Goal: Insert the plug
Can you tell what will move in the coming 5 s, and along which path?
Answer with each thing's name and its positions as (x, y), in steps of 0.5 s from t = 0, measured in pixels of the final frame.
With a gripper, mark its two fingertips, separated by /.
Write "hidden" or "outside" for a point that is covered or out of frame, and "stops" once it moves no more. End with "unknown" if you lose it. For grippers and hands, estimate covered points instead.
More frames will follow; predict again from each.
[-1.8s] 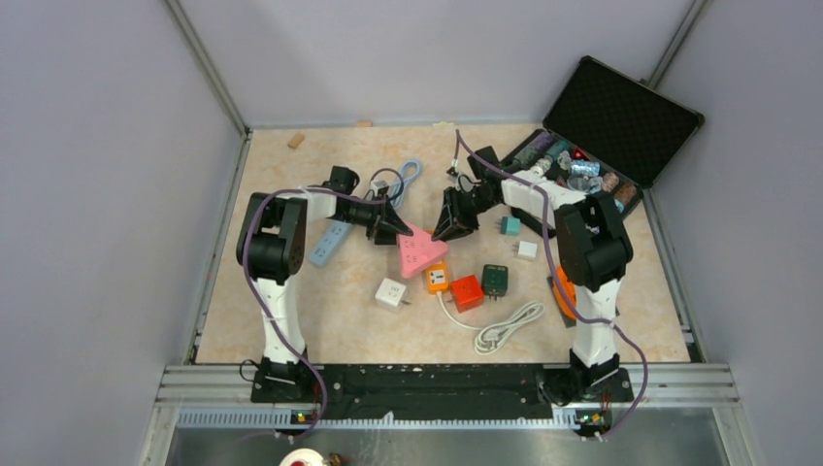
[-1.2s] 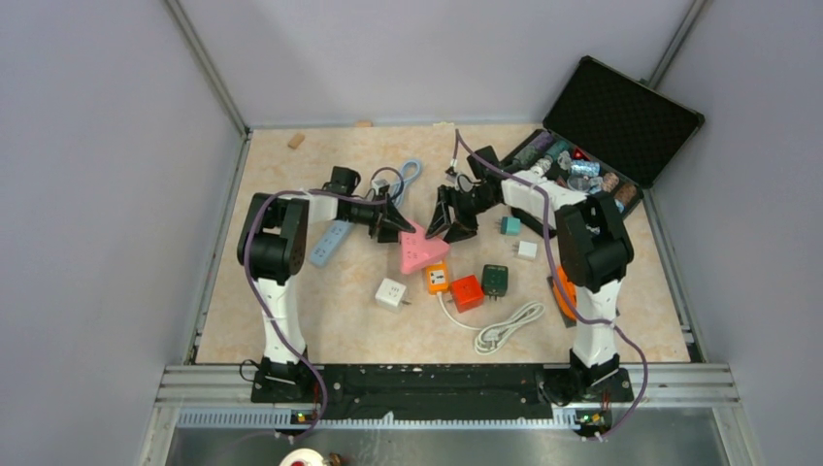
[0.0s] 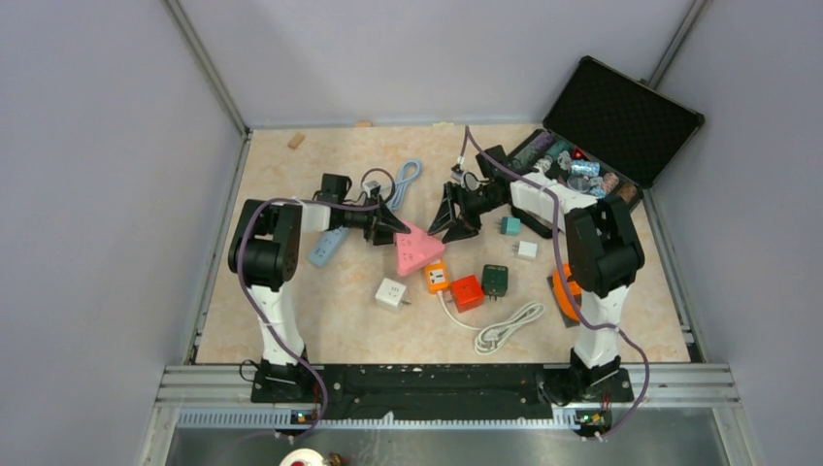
robot's right gripper: (429, 234)/(441, 241) (428, 235)/(441, 242) (428, 233)/(439, 240) (428, 234)/(439, 241) (427, 236)/(437, 243) (428, 239)/(439, 245) (430, 245)/(443, 251) (430, 259)/(445, 263) (433, 259)/(450, 261) (436, 258)/(453, 260) (437, 253)/(454, 258)

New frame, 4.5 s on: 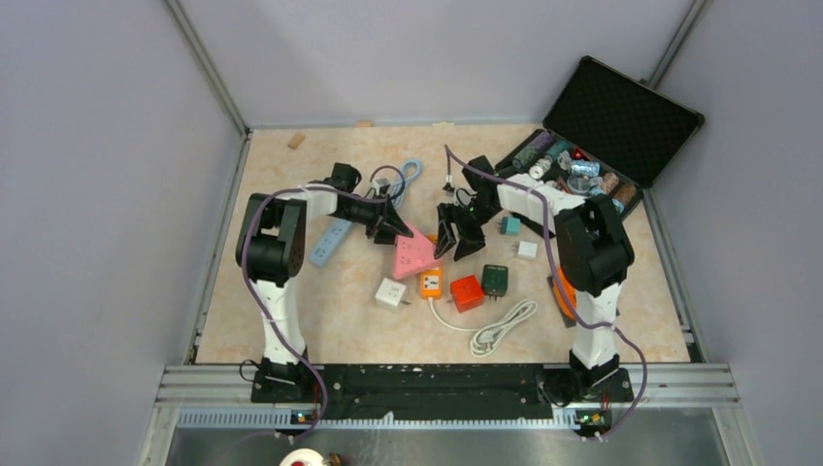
white cube plug adapter: (391, 293) (391, 293) (391, 293) (382, 311) stops
robot's left gripper: (408, 243)/(413, 236) (416, 244)/(421, 238) (414, 245)/(420, 239) (402, 257)/(424, 243) (402, 267)/(421, 252) (402, 267)/(421, 251) (401, 266)/(421, 251) (400, 267)/(423, 253) (396, 264)/(423, 256) (358, 196)/(393, 196) (333, 184)/(367, 178)
robot's right gripper: (436, 257)/(454, 259) (436, 253)/(454, 258) (434, 259)/(449, 262) (435, 265)/(445, 266) (433, 265)/(448, 266) (439, 267)/(459, 271) (442, 270)/(451, 274) (443, 272)/(449, 275) (444, 272)/(448, 274) (440, 264)/(455, 270) (435, 244)/(455, 248)

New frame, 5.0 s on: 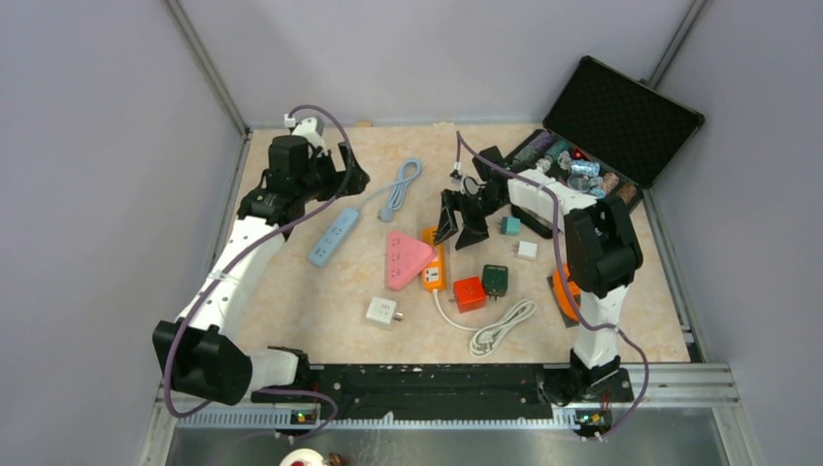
white cube plug adapter: (382, 312) (382, 312) (382, 312) (382, 312) (383, 312) hidden hidden hidden (442, 265) (442, 268) (439, 262)
robot's left gripper: (332, 183)/(367, 177) (338, 201)/(369, 192) (375, 269)/(406, 265) (369, 310)/(403, 313) (369, 313)/(397, 316) (383, 281)/(405, 288) (396, 235)/(411, 256) (418, 234)/(420, 263) (438, 243)/(430, 268) (445, 258)/(430, 279) (442, 255)/(429, 276)
robot's right gripper: (435, 243)/(455, 248) (441, 228)/(468, 229) (493, 208)/(521, 218) (491, 211)/(519, 224) (480, 223)/(504, 235) (471, 221)/(495, 230) (463, 200)/(480, 200) (456, 226)/(462, 201) (453, 265)/(443, 225) (444, 278)/(432, 243) (436, 277)/(429, 256)

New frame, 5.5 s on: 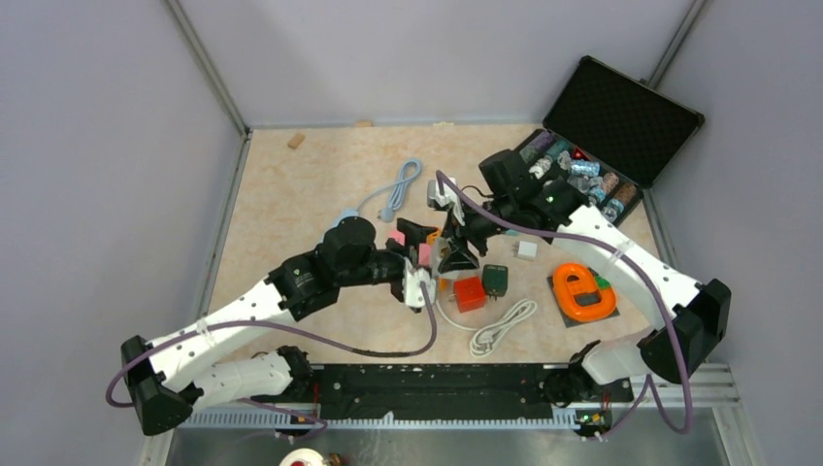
robot's left gripper: (436, 230)/(434, 275) (402, 212)/(439, 228) (357, 230)/(386, 212) (334, 236)/(361, 212) (346, 231)/(369, 204) (347, 230)/(370, 204) stops
robot's right gripper: (439, 267)/(438, 245) (448, 262)/(454, 242) (441, 251)/(450, 232) (424, 277)/(428, 258) (423, 276)/(427, 256) (424, 274)/(427, 255) (424, 271)/(427, 252) (424, 269)/(427, 249) (424, 270)/(426, 250) (420, 261)/(422, 241) (423, 268)/(424, 247)

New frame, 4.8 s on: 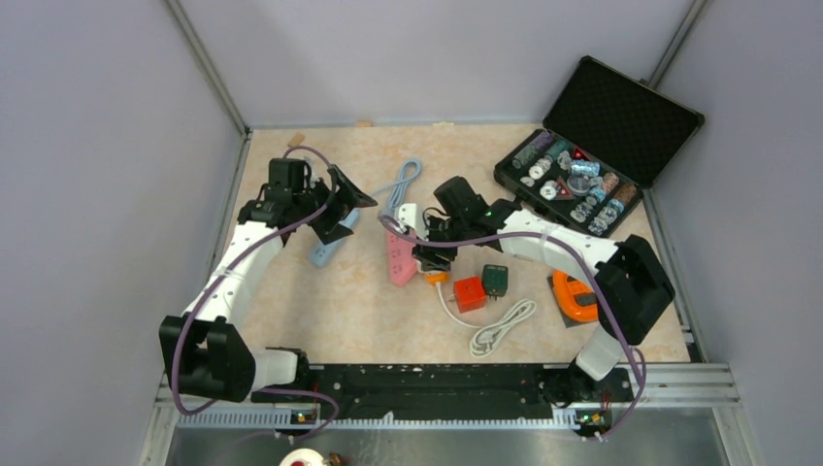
white cube plug adapter: (433, 260) (435, 258) (436, 256) (439, 254) (443, 252) (444, 251) (445, 252) (445, 251) (444, 249) stops
robot's left gripper: (353, 229)/(374, 202) (353, 229)/(375, 202) (353, 229)/(375, 202) (355, 229)/(376, 202) (362, 232)/(383, 206) (376, 238)/(398, 214) (388, 246)/(411, 224) (395, 250)/(417, 229) stops
robot's right gripper: (423, 266)/(424, 245) (423, 268)/(424, 247) (428, 264)/(428, 243) (438, 264)/(438, 243) (440, 262)/(440, 241) (438, 261)/(437, 241) (436, 262)/(435, 241) (437, 260)/(436, 240) (436, 256)/(435, 237) (435, 254)/(435, 235) (431, 249)/(433, 232)

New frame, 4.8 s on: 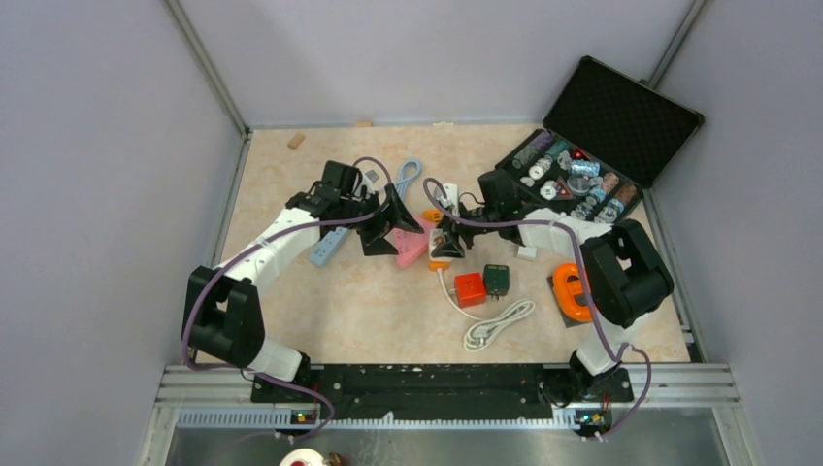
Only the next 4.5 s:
robot's left gripper: (399, 250)/(422, 230) (401, 249)/(423, 230) (413, 242)/(437, 230) (415, 224)/(434, 241) (437, 237)/(444, 272) (443, 236)/(446, 258) (442, 235)/(445, 258) (429, 241)/(433, 264) stops

